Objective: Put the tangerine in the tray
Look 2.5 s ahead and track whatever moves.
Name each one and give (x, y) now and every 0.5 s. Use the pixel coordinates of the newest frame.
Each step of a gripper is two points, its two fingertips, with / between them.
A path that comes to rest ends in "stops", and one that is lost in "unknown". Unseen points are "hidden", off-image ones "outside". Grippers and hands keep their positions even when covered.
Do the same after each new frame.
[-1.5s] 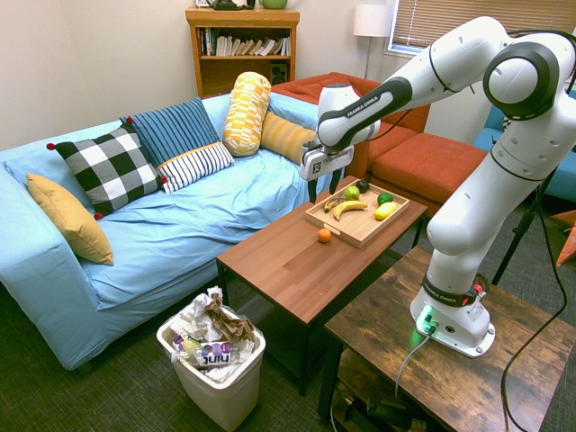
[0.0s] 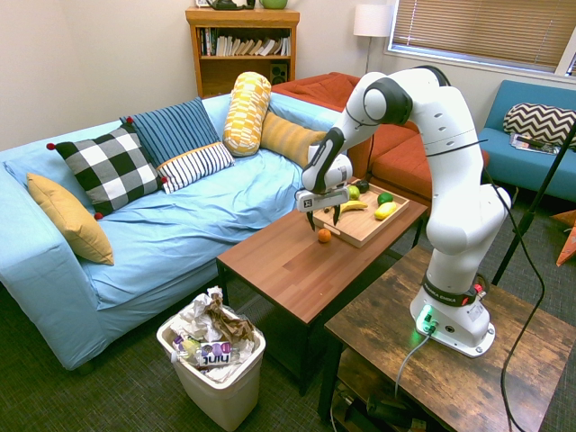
orange tangerine: (324, 236) (324, 236) (322, 236) (323, 220) (356, 212) (356, 222)
robot gripper: (314, 230)/(335, 225) (314, 240)/(334, 234) (315, 239)/(330, 234) (318, 223)/(329, 218) (349, 212)/(362, 210) (349, 223)/(362, 220)

